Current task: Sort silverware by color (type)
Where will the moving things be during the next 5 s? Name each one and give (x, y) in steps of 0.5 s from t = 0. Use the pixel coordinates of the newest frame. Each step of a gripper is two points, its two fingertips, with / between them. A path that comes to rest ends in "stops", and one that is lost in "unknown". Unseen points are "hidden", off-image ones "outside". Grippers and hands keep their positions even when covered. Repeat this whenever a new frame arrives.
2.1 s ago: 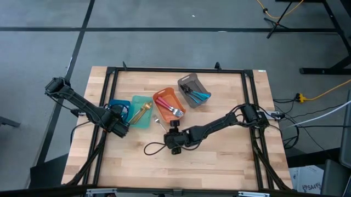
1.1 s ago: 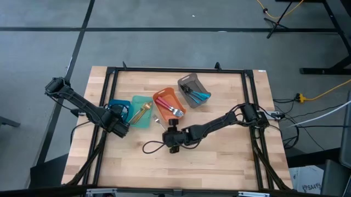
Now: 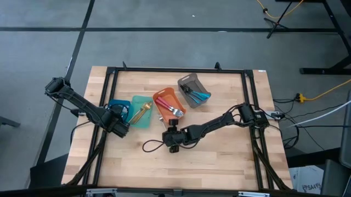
robot's left gripper: (115, 120)/(117, 121) (115, 120)/(117, 121) (111, 124)/(113, 125) (130, 124)/(132, 125) (156, 132)/(158, 132) (170, 138)/(171, 138) (170, 130)/(170, 130) (167, 122)/(167, 122) (167, 124)/(167, 124) (160, 127)/(163, 127) (162, 127)/(165, 127)
robot's right gripper: (166, 137)/(166, 133) (165, 141)/(165, 137) (165, 133)/(165, 129) (184, 118)/(184, 114) (201, 112)/(202, 108) (205, 113)/(205, 109) (208, 113)/(208, 110) (206, 114)/(206, 110) stops

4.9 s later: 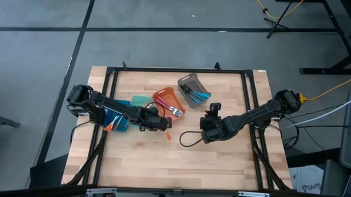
robot's left gripper: (161, 126)/(164, 126) (163, 128)/(165, 127) (165, 133)/(167, 132) (164, 130)/(166, 129) (161, 130)/(164, 130) (164, 128)/(167, 127) (162, 128)/(165, 127) (160, 130)/(163, 129) (158, 135)/(161, 135) stops

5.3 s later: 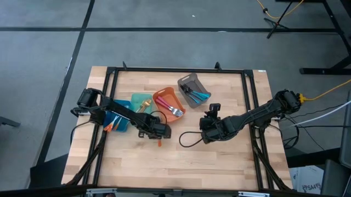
orange-handled fork: (159, 133) (155, 141) (151, 149) (146, 156) (146, 156) (146, 156) (146, 156) (147, 152) (149, 149) (127, 128) (118, 118)
robot's left gripper: (157, 138)/(157, 138) (150, 152)/(150, 152) (143, 161)/(144, 161) (143, 159)/(145, 160) (146, 156)/(148, 156) (145, 155)/(147, 155) (145, 155)/(146, 155) (148, 156)/(148, 156) (152, 147)/(152, 147) (129, 126)/(129, 126) (120, 119)/(120, 119)
robot's right gripper: (205, 116)/(205, 112) (205, 116)/(205, 112) (204, 116)/(205, 112) (204, 116)/(205, 112) (204, 116)/(205, 112) (207, 112)/(208, 108) (222, 101)/(223, 97) (227, 102)/(228, 98) (222, 128)/(221, 123) (223, 131)/(222, 127) (227, 126)/(226, 122)

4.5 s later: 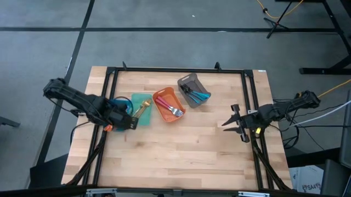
orange-handled fork: (127, 128) (118, 118) (117, 118) (116, 118) (115, 119) stops
robot's left gripper: (129, 126)/(129, 126) (120, 119)/(120, 119) (118, 111)/(118, 111) (110, 118)/(110, 118) (112, 120)/(112, 120) (115, 117)/(115, 117) (114, 116)/(115, 117) (114, 113)/(117, 115) (122, 107)/(123, 107) (132, 86)/(132, 86) (142, 93)/(142, 93)
robot's right gripper: (223, 131)/(222, 127) (227, 126)/(226, 122) (224, 122)/(223, 118) (224, 121)/(223, 117) (221, 121)/(220, 117) (221, 121)/(220, 117) (221, 121)/(220, 117) (221, 121)/(220, 117) (220, 123)/(219, 119) (218, 110)/(218, 107) (218, 111)/(218, 107)

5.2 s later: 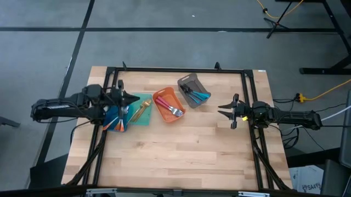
robot's left gripper: (141, 98)/(141, 98) (136, 103)/(136, 103) (139, 107)/(139, 107) (139, 113)/(139, 113) (139, 115)/(139, 115) (139, 115)/(139, 115) (141, 116)/(141, 116) (141, 116)/(141, 116) (141, 113)/(141, 113) stops

